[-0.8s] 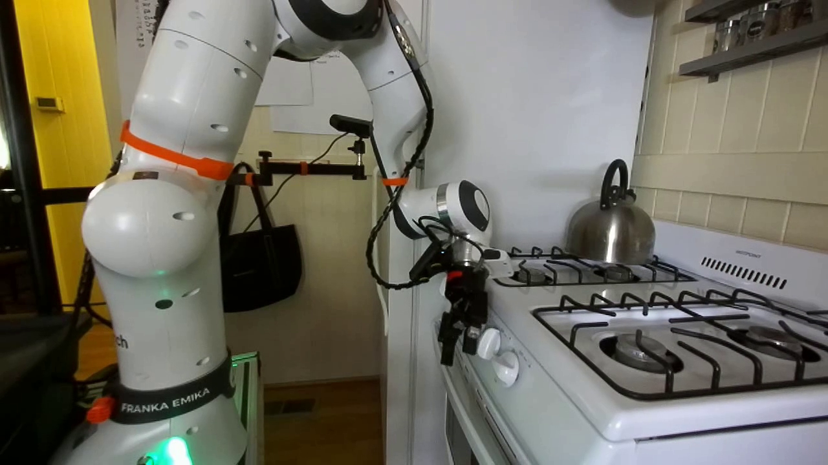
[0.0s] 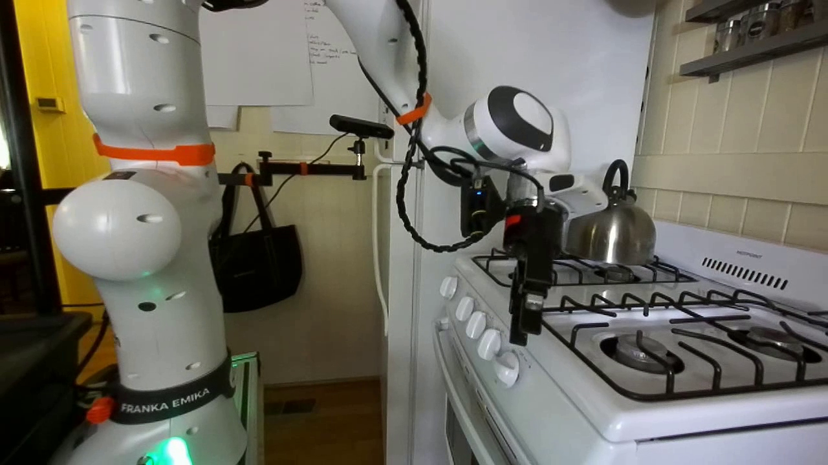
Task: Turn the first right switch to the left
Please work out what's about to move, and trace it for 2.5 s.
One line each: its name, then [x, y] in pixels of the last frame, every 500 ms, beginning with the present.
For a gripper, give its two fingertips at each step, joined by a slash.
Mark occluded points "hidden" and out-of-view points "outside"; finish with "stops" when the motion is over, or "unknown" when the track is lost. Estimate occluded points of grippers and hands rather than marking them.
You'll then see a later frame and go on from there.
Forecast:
gripper: [537, 333]/[523, 344] [557, 322]/[542, 327] [528, 296]/[519, 286] [481, 270]/[479, 250] [462, 256]/[455, 232] [461, 255]/[446, 231]

